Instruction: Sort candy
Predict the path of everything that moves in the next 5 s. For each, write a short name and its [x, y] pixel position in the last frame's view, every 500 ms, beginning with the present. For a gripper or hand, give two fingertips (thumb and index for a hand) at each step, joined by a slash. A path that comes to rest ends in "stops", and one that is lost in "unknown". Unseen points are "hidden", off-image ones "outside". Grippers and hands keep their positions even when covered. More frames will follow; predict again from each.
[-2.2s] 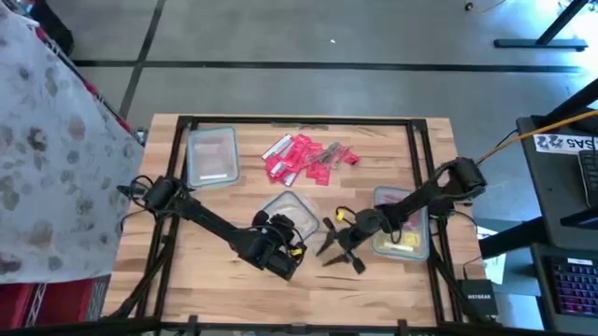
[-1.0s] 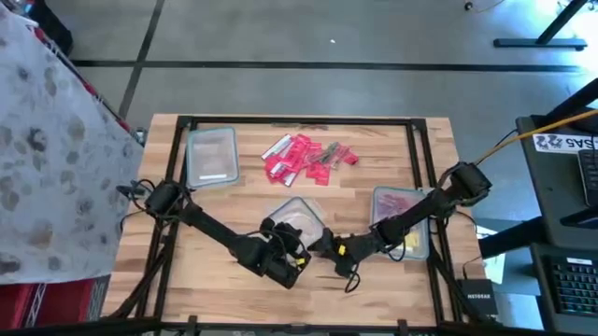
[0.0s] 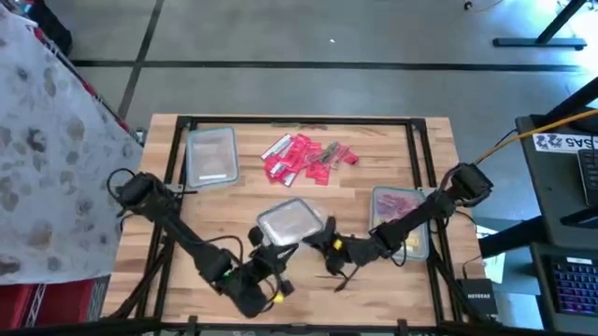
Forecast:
clear lid with blue rim: [291, 223] [286, 223] [290, 223] [293, 228] [297, 226] [303, 216] [334, 201] [366, 192] [395, 206] [394, 214] [393, 222]
left gripper: [283, 245]/[298, 245] [293, 257]/[298, 256] [291, 256]/[296, 256] [281, 260]/[286, 263] [279, 258]/[284, 262] [283, 258]/[289, 258] [282, 262]/[288, 263] [281, 265]/[287, 265] [282, 261]/[287, 262] [279, 257]/[284, 258] [276, 252]/[281, 253]
right gripper: [302, 239]/[305, 242] [290, 232]/[293, 238] [293, 244]/[295, 249] [298, 255]/[301, 259] [300, 250]/[303, 255] [307, 236]/[310, 240] [336, 219]/[339, 224] [366, 210]/[369, 215] [392, 227]/[394, 232] [384, 229]/[388, 238] [377, 231]/[381, 243]

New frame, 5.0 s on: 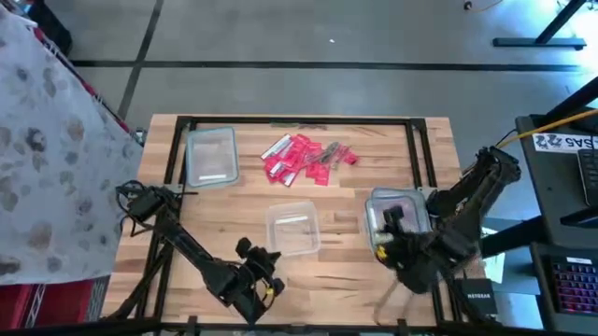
clear plastic container: [292, 229] [284, 224] [275, 219] [270, 216] [270, 216] [270, 216] [274, 214] [278, 212] stops
red candy stick in clear wrapper: [340, 157] hidden hidden hidden hidden hidden hidden hidden hidden [273, 213] [273, 213]
left gripper: [276, 252]/[281, 253] [263, 231]/[268, 233] [250, 209]/[254, 213] [238, 199]/[242, 205] [237, 202]/[241, 209] [241, 210]/[245, 215] [248, 215]/[252, 219] [256, 218]/[261, 222] [256, 218]/[261, 222] [254, 221]/[259, 225] [238, 206]/[243, 212]
right gripper: [377, 231]/[381, 243] [353, 200]/[358, 211] [330, 168]/[334, 179] [321, 156]/[326, 166] [321, 160]/[325, 166] [315, 170]/[317, 174] [299, 191]/[302, 195] [280, 209]/[285, 214] [264, 204]/[273, 215] [291, 173]/[299, 183] [315, 158]/[323, 167]

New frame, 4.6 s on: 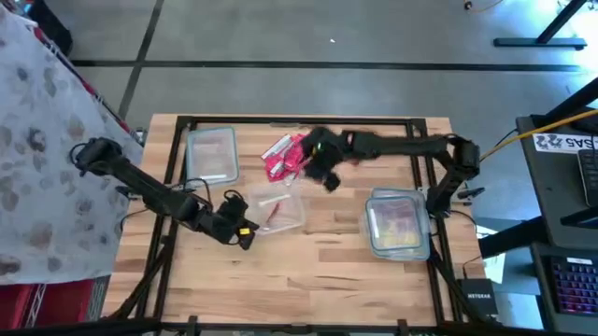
left gripper: [253, 221]/[259, 226] [235, 203]/[239, 208] [236, 198]/[241, 203] stops
right gripper: [299, 165]/[306, 175] [320, 157]/[327, 164] [320, 159]/[326, 164] [318, 163]/[321, 166] [295, 188]/[298, 191] [276, 204]/[282, 210] [296, 173]/[303, 182] [303, 163]/[310, 171] [306, 159]/[314, 167] stops
human hand on the right: outside [358, 331]/[359, 322] [361, 334]/[363, 328] outside outside outside outside outside [346, 334]/[340, 327] outside outside

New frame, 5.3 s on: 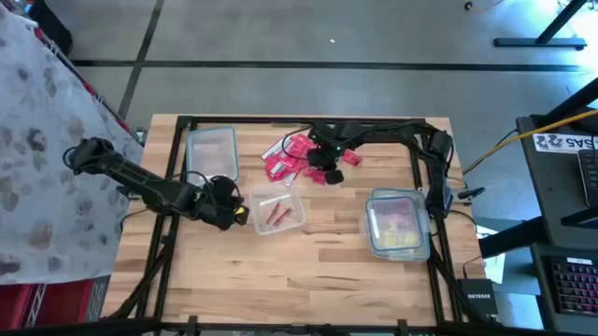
dark candy stick in clear wrapper: hidden hidden hidden hidden [324, 164] hidden [295, 189] [280, 208] [277, 214] stops
right gripper: [308, 162]/[312, 166] [305, 165]/[308, 169] [278, 202]/[283, 205] [282, 180]/[292, 189] [319, 157]/[327, 165] [318, 159]/[322, 164] [297, 182]/[300, 185] [281, 200]/[288, 206] [305, 164]/[312, 171] [321, 146]/[329, 152] [320, 146]/[326, 151]

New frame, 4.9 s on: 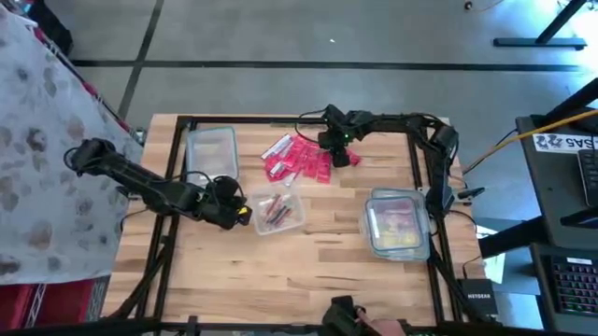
green candy stick in clear wrapper: hidden hidden hidden [289, 199] [282, 202] [278, 211] [277, 220] stops
left gripper: [242, 198]/[247, 202] [242, 198]/[247, 202] [242, 198]/[247, 202] [247, 203]/[252, 207] [248, 211]/[252, 215] stops
right gripper: [320, 146]/[326, 151] [320, 147]/[323, 151] [308, 157]/[312, 161] [289, 190]/[292, 192] [277, 190]/[283, 198] [289, 157]/[297, 165] [303, 125]/[313, 131] [307, 122]/[316, 129] [311, 123]/[316, 128] [311, 126]/[314, 130] [301, 148]/[304, 151]
human hand on the right: [363, 325]/[358, 310] [365, 329]/[360, 318] outside outside outside outside [348, 316]/[340, 299] [356, 308]/[349, 292] [361, 308]/[353, 294] [364, 315]/[355, 304] outside

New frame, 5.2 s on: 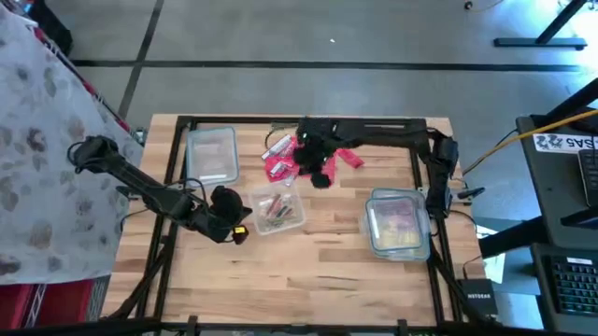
right gripper: [294, 161]/[298, 165] [281, 186]/[288, 192] [293, 127]/[301, 133] [287, 122]/[294, 129] [288, 121]/[295, 126] [291, 120]/[296, 125] [293, 120]/[298, 125] [292, 119]/[297, 124] [288, 130]/[294, 135] [292, 127]/[298, 132] [296, 124]/[301, 129]
human hand on the right: outside outside [331, 331]/[324, 320] [328, 310]/[320, 298] [333, 297]/[324, 286] [336, 292]/[327, 281] [335, 289]/[326, 279] [331, 287]/[322, 279] [320, 288]/[311, 280] [327, 279]/[317, 271] [335, 282]/[326, 274]

